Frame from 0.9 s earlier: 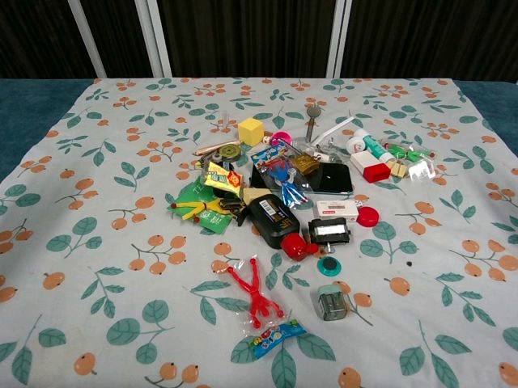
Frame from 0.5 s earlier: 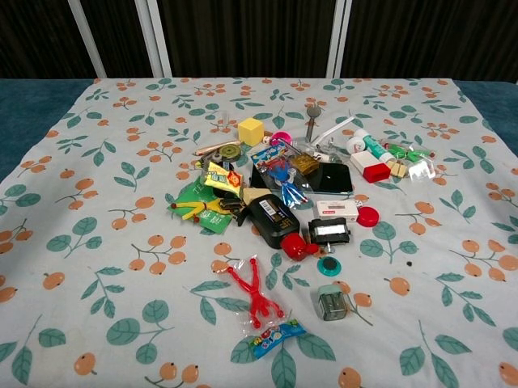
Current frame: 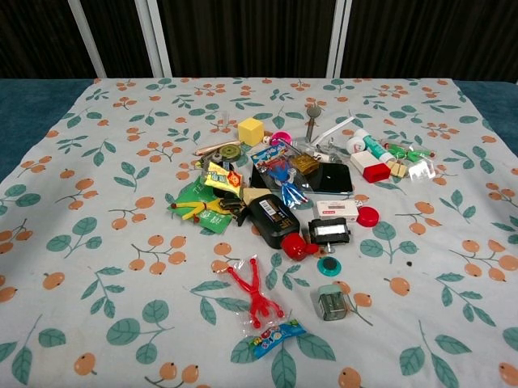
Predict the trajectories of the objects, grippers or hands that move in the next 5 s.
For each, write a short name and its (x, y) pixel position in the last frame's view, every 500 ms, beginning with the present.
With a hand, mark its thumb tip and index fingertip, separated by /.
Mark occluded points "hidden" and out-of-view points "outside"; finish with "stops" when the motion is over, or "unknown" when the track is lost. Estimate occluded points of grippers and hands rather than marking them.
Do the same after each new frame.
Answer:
black tally counter with white label: (329, 232) (329, 232) (329, 232) (329, 232) (329, 232) (329, 232) (329, 232) (328, 234) (326, 233) (327, 230) (348, 188)
five-fingered robot hand: outside outside outside (504, 202)/(468, 123) (434, 235)/(401, 159) (391, 257)/(370, 196) (368, 253)/(356, 205) (352, 256)/(346, 215) (336, 251)/(337, 219) (330, 239)/(337, 216) (351, 200)/(357, 175)

